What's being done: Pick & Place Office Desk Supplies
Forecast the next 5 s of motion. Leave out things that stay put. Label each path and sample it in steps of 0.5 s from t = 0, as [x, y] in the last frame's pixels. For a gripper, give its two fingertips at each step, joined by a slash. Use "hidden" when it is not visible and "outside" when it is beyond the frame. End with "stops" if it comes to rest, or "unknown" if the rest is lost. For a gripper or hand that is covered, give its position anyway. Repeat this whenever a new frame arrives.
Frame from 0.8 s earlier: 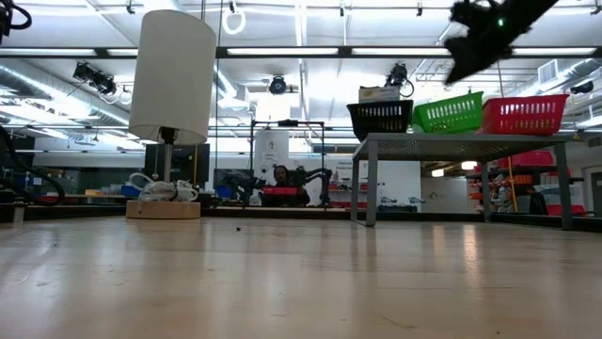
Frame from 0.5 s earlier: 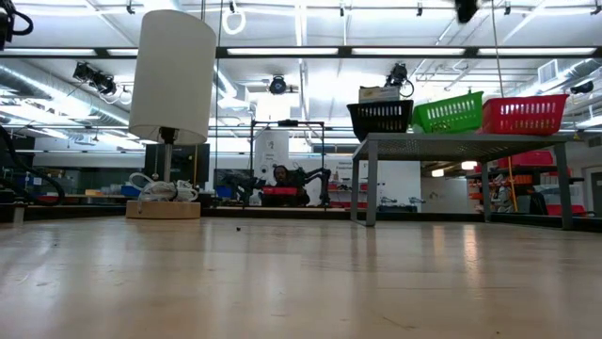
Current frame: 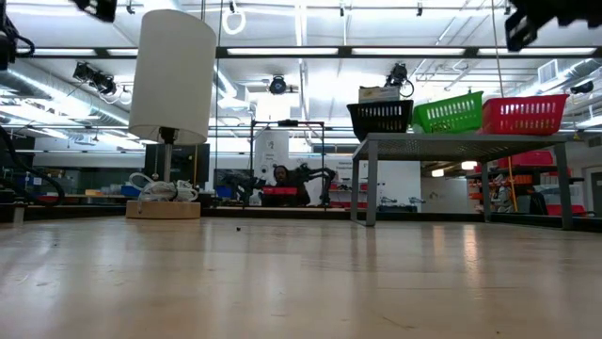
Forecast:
robot's left gripper: outside outside [63, 16]/outside [156, 87]/[137, 77] [170, 100]/[155, 92] [168, 102]/[154, 93] [168, 101]/[153, 92] [175, 109]/[163, 102] stops
robot's right gripper: outside [502, 10]/[500, 12] [503, 10]/[501, 12] [506, 25]/[503, 27] [499, 58]/[497, 59] [505, 68]/[503, 70] [499, 76]/[497, 77] stops

